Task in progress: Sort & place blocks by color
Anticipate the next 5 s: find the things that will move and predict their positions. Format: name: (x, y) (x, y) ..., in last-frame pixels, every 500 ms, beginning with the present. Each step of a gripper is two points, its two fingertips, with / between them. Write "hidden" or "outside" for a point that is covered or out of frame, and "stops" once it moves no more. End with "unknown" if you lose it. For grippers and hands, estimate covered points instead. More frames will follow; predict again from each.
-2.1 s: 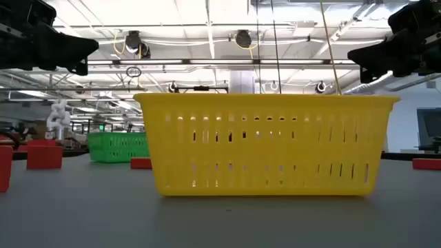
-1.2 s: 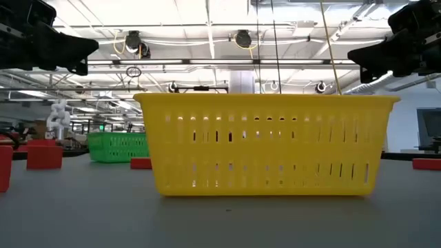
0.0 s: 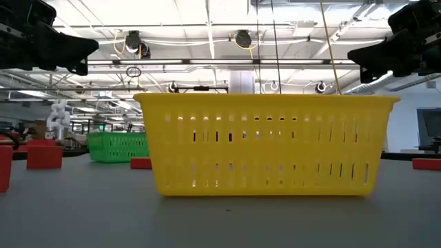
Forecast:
robot's right gripper: (352, 63)/(352, 63) (352, 63)/(352, 63) (352, 63)/(352, 63) (352, 63)/(352, 63) (352, 63)/(352, 63) (351, 50)/(351, 50) (344, 35)/(343, 35) (322, 61)/(320, 76) (284, 86)/(283, 94) (291, 109)/(289, 116) (301, 124)/(300, 128)

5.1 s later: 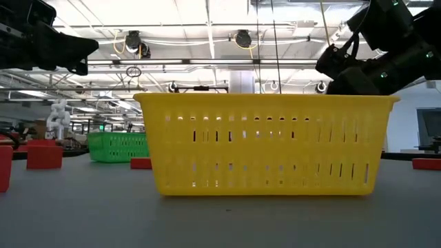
orange cylinder block: hidden hidden hidden hidden hidden hidden (262, 87) (231, 59) (223, 52) (224, 60) (225, 67)
robot's left gripper: (97, 44)/(95, 43) (97, 44)/(95, 43) (97, 36)/(95, 35) (97, 32)/(95, 31) (97, 32)/(95, 31) (95, 18)/(93, 16) (119, 65)/(115, 56) (148, 52)/(145, 39) (198, 57)/(200, 49) (216, 69)/(223, 65) (215, 69)/(222, 65)
robot's right gripper: (300, 124)/(300, 128) (297, 120)/(297, 124) (298, 123)/(299, 127) (293, 135)/(295, 138) (291, 138)/(292, 139) (285, 124)/(284, 126) (258, 76)/(258, 79) (229, 44)/(230, 47) (221, 37)/(223, 42) (222, 48)/(224, 53) (222, 50)/(224, 54)

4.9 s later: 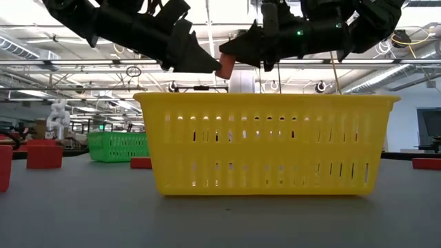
orange cylinder block: (226, 65) (219, 71) (214, 70) (215, 71) (196, 85) (163, 87) hidden hidden hidden hidden hidden
robot's left gripper: (214, 69)/(222, 66) (217, 66)/(225, 61) (214, 75)/(222, 71) (215, 75)/(219, 74) (197, 91)/(200, 92) (143, 98)/(147, 99) (118, 110)/(124, 113) (119, 108)/(131, 112) (136, 100)/(144, 100) (160, 78)/(166, 76) (179, 47)/(186, 43)
robot's right gripper: (222, 50)/(224, 54) (218, 51)/(221, 56) (212, 52)/(215, 57) (211, 52)/(215, 59) (211, 59)/(217, 66) (215, 55)/(222, 62) (217, 64)/(223, 72) (216, 61)/(223, 73) (218, 74)/(226, 85) (211, 63)/(220, 73) (233, 106)/(245, 111)

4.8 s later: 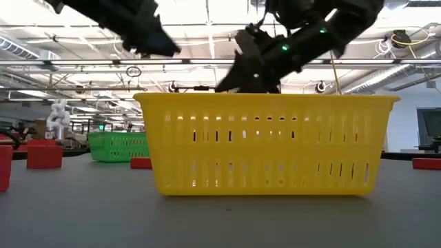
robot's left gripper: (176, 53)/(183, 49) (184, 65)/(192, 60) (208, 96)/(214, 94) (219, 134)/(223, 137) (218, 158)/(221, 161) (214, 156)/(216, 157) (175, 107)/(177, 107) (141, 131)/(144, 134) (139, 131)/(148, 138) (167, 99)/(175, 98) (221, 73)/(224, 62)
robot's right gripper: (218, 90)/(229, 100) (244, 119)/(254, 120) (242, 109)/(250, 108) (260, 71)/(266, 74) (275, 71)/(277, 75) (281, 83)/(283, 87) (281, 83)/(283, 87) (281, 83)/(283, 87) (281, 82)/(283, 87) (272, 84)/(280, 86) (261, 87)/(268, 89)

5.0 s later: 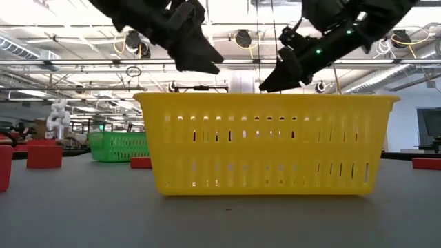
robot's left gripper: (221, 73)/(224, 62) (215, 92)/(215, 82) (206, 99)/(205, 86) (208, 93)/(207, 77) (209, 83)/(208, 66) (203, 87)/(205, 75) (197, 102)/(200, 95) (195, 100)/(200, 94) (197, 92)/(202, 87) (183, 105)/(181, 100) (156, 111)/(142, 102)
robot's right gripper: (261, 87)/(268, 89) (253, 126)/(258, 124) (254, 150)/(258, 148) (256, 155)/(259, 154) (254, 157)/(256, 156) (248, 132)/(249, 132) (292, 103)/(295, 103) (323, 122)/(326, 121) (328, 130)/(334, 130) (309, 112)/(319, 111) (290, 90)/(298, 92)

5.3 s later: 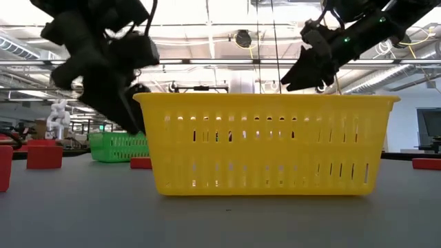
red rectangular block: (152, 163) (152, 163) hidden hidden (208, 48) (211, 13) (250, 76) (248, 174) stops
robot's left gripper: (152, 137)/(138, 136) (156, 164)/(144, 169) (155, 163)/(149, 166) (199, 103)/(196, 100) (203, 51)/(197, 38) (213, 38)/(208, 18) (237, 77)/(236, 50) (235, 60)/(241, 36) (241, 49)/(241, 35) (240, 67)/(238, 56) (235, 76)/(234, 67)
robot's right gripper: (282, 79)/(288, 86) (283, 77)/(287, 84) (283, 78)/(288, 85) (283, 78)/(288, 85) (283, 79)/(287, 84) (282, 77)/(288, 84) (283, 77)/(288, 85) (293, 88)/(297, 97) (334, 113)/(338, 121) (366, 119)/(374, 129) (427, 130)/(436, 137)

